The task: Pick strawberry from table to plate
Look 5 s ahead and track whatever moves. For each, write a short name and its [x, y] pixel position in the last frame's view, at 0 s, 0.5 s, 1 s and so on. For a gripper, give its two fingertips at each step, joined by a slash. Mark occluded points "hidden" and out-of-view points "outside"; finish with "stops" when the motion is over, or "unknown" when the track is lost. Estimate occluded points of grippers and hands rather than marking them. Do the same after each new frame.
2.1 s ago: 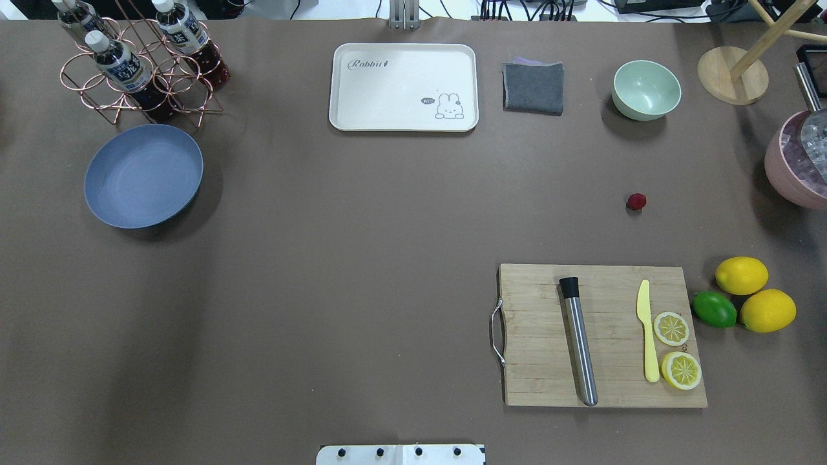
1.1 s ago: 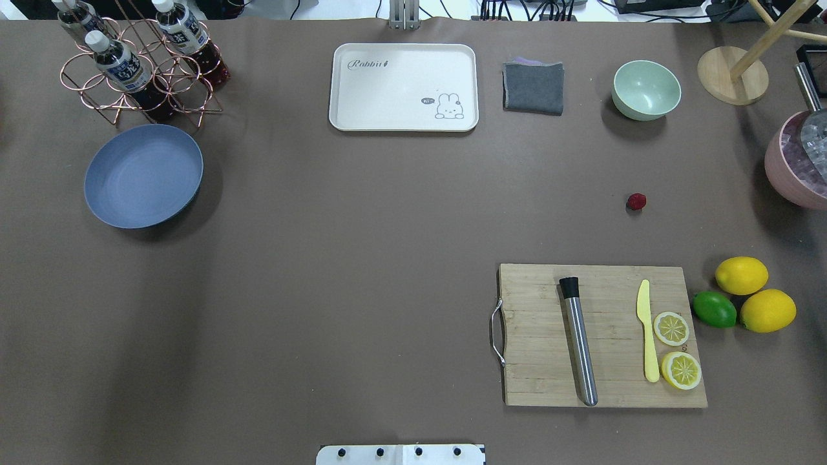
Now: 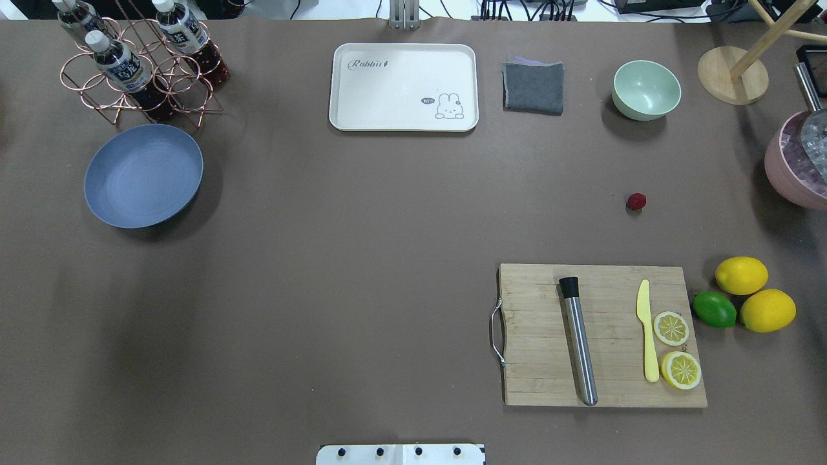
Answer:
blue plate: [143, 176] [143, 176] [143, 176] [146, 177] [150, 180] [153, 182] [243, 199] [342, 217] [382, 227] [389, 234] [396, 240]
red strawberry: [636, 201] [636, 201] [636, 201] [636, 201] [636, 201] [636, 201] [636, 201] [636, 201] [631, 200] [624, 197] [617, 194]
left gripper: outside outside [99, 176]/[96, 182] [99, 174]/[96, 181] [99, 173]/[96, 179] [99, 171]/[96, 177] [189, 189]/[185, 197] [288, 210]/[284, 219] [329, 220]/[326, 230] [339, 225]/[336, 235] [349, 229]/[347, 239]
right gripper: outside outside outside outside outside outside outside [629, 186]/[628, 172] [625, 188]/[623, 175] [619, 192]/[616, 179] [613, 196]/[609, 184]

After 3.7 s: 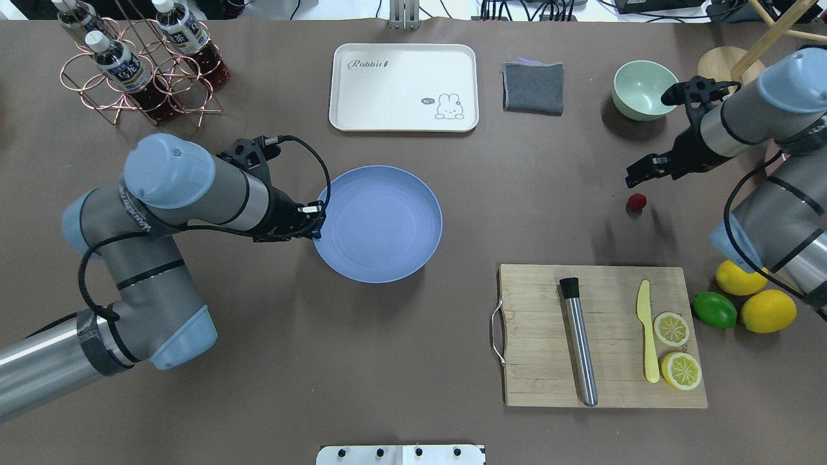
blue plate: [377, 223] [384, 230] [391, 236] [398, 242] stops
red strawberry: [636, 201] [629, 199] [622, 196] [615, 193] [477, 217] [418, 242] [402, 251] [399, 248] stops
left gripper: [323, 217]/[319, 227] [333, 222]/[330, 232] [343, 226]/[340, 236] [353, 231]/[350, 241] [306, 182]/[304, 197] [264, 177]/[264, 189] [243, 180]/[242, 190] [242, 182]/[241, 192] [221, 170]/[221, 180] [158, 162]/[158, 172] outside
right gripper: [629, 186]/[628, 172] [623, 190]/[621, 176] [617, 193]/[614, 181] [611, 197]/[607, 185] [472, 220]/[470, 208] [413, 246]/[412, 235] [397, 256]/[397, 243] [391, 248]/[391, 234] [422, 209]/[419, 194] [536, 170]/[534, 155] outside

